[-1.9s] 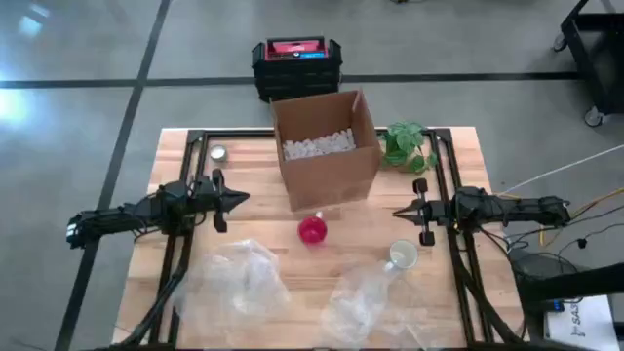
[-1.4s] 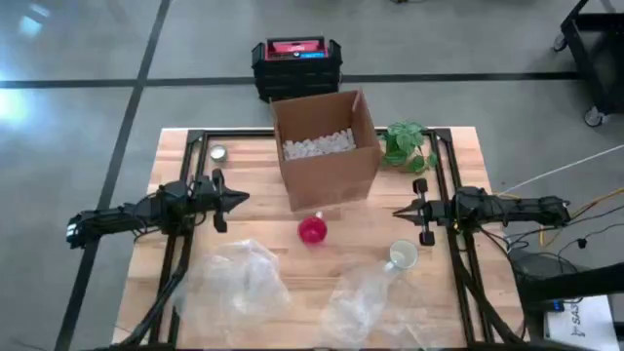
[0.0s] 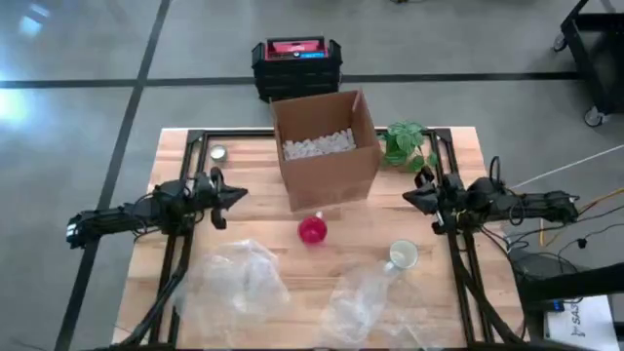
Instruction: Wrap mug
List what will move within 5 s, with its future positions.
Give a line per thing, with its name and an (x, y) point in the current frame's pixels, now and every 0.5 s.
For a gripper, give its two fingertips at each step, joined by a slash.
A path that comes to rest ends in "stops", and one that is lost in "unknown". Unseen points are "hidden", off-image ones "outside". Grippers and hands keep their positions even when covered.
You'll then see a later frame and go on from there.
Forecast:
white mug: (402, 255) (402, 255) (402, 255) (402, 242) (402, 209) (404, 198) (407, 192) (409, 190) stops
left gripper: (248, 190)/(248, 192) (246, 185)/(246, 187) (248, 184)/(248, 186) (251, 185)/(251, 187) (253, 186)/(253, 188) (253, 186)/(253, 188) (253, 186)/(253, 188) (263, 193)/(263, 195) (278, 203)/(278, 206) (294, 214)/(293, 217) (296, 216)/(295, 219)
right gripper: (402, 194)/(402, 197) (391, 230)/(394, 237) (390, 246)/(395, 254) (394, 234)/(400, 241) (396, 199)/(401, 203) (400, 187)/(404, 191) (404, 181)/(408, 185) (403, 178)/(406, 183) (399, 178)/(400, 185) (395, 178)/(393, 187) (391, 212)/(391, 223)

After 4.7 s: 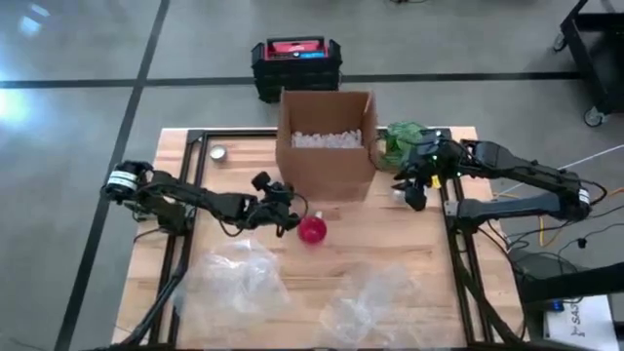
clear bubble wrap sheet: (375, 309) (375, 309) (375, 309) (373, 306) (363, 294) (360, 293) (359, 289) (357, 280) (354, 271) (358, 272) (363, 276)
left gripper: (300, 218)/(299, 221) (293, 215)/(293, 217) (292, 223)/(292, 225) (301, 240)/(300, 244) (308, 234)/(308, 243) (318, 254)/(318, 259) (314, 250)/(314, 253) (300, 228)/(300, 231) (308, 229)/(308, 233) (311, 229)/(311, 237) (308, 227)/(308, 241)
right gripper: (394, 178)/(391, 187) (390, 234)/(392, 248) (379, 273)/(384, 288) (361, 279)/(366, 289) (349, 266)/(349, 269) (343, 262)/(343, 265) (355, 259)/(356, 264) (383, 270)/(385, 278) (391, 301)/(394, 308) (388, 304)/(391, 310) (383, 294)/(385, 298)

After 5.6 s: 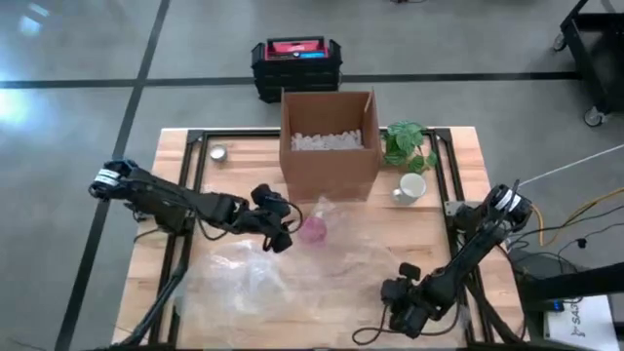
red mug: (312, 230) (311, 230) (309, 229) (301, 224) (290, 217) (272, 207) (266, 207) (269, 210) (285, 222) hidden hidden
clear bubble wrap sheet: (356, 272) (357, 273) (356, 274) (349, 272) (342, 268) (331, 261) (331, 261) (332, 263) (342, 272) (348, 280) (349, 282)
left gripper: (295, 220)/(293, 232) (303, 222)/(300, 233) (306, 221)/(304, 229) (299, 215)/(297, 223) (289, 208)/(287, 215) (273, 198)/(271, 204) (267, 197)/(265, 203) (271, 200)/(269, 206) (286, 214)/(284, 219) (294, 218)/(291, 233) (293, 217)/(289, 234)
right gripper: (391, 302)/(393, 306) (398, 306)/(400, 310) (398, 305)/(400, 309) (393, 301)/(395, 305) (389, 297)/(391, 301) (386, 292)/(387, 296) (391, 294)/(393, 298) (392, 296)/(394, 300) (393, 295)/(395, 299) (386, 291)/(389, 301) (375, 295)/(378, 304)

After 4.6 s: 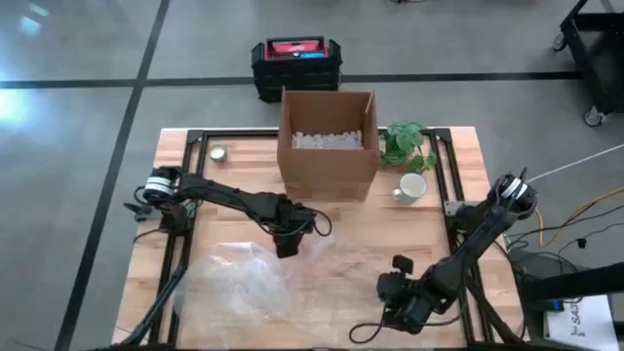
red mug: hidden hidden hidden hidden (284, 217) (294, 223) (308, 263) (327, 283) (335, 286) (343, 276) (353, 262)
left gripper: (295, 218)/(292, 236) (292, 217)/(288, 234) (291, 220)/(288, 230) (288, 219)/(286, 226) (285, 210)/(284, 215) (290, 213)/(289, 219) (306, 253)/(304, 259) (326, 273)/(324, 279) (335, 275)/(333, 281) (344, 265)/(342, 271) (354, 252)/(352, 258)
right gripper: (384, 290)/(388, 302) (373, 297)/(376, 304) (387, 302)/(389, 307) (386, 302)/(388, 306) (375, 294)/(377, 298) (368, 290)/(371, 295) (383, 297)/(388, 307) (397, 301)/(404, 312) (403, 295)/(408, 305) (405, 291)/(409, 298) (410, 294)/(413, 298)

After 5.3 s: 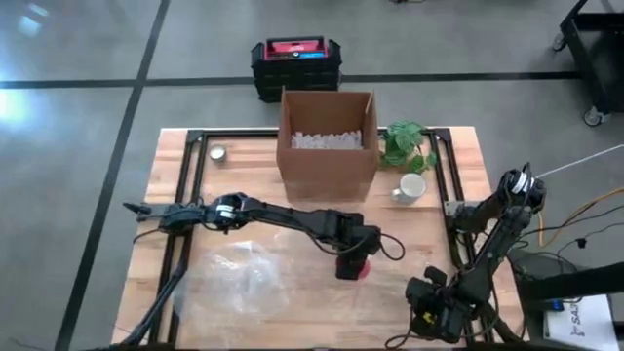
left gripper: (358, 253)/(356, 259) (358, 248)/(355, 257) (358, 242)/(355, 255) (327, 232)/(324, 246) (309, 230)/(307, 243) (312, 236)/(311, 246) (317, 234)/(316, 244) stops
right gripper: (416, 297)/(419, 301) (417, 297)/(420, 301) (417, 297)/(420, 301) (425, 291)/(428, 295) (427, 287)/(430, 292) (416, 286)/(418, 291) (400, 279)/(402, 285) (392, 268)/(395, 278) (379, 266)/(383, 275) (367, 263)/(370, 272) (363, 262)/(366, 268)

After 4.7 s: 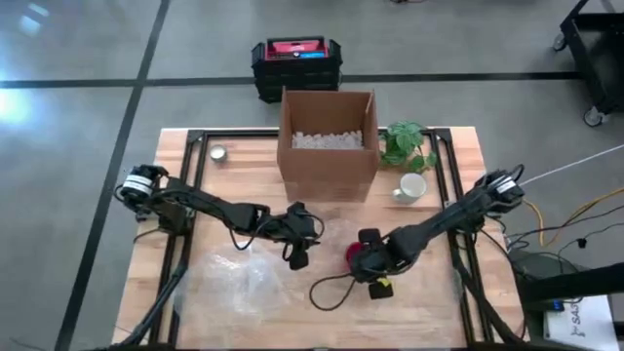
clear bubble wrap sheet: (367, 275) (367, 275) (369, 273) (369, 273) (369, 273) (369, 273) (366, 272) (356, 267) (345, 262) stops
left gripper: (321, 233)/(321, 244) (321, 233)/(321, 244) (321, 233)/(321, 244) (321, 233)/(321, 244) (321, 233)/(321, 244) (321, 233)/(321, 244) (323, 233)/(323, 244) (325, 234)/(325, 243) (327, 234)/(327, 243) (357, 257)/(355, 264) (366, 256)/(362, 266)
right gripper: (362, 262)/(366, 271) (364, 261)/(366, 266) (365, 267)/(367, 272) (362, 269)/(365, 276) (394, 295)/(397, 305) (424, 321)/(427, 332) (411, 315)/(413, 322) (387, 285)/(388, 291) (362, 255)/(363, 259) stops

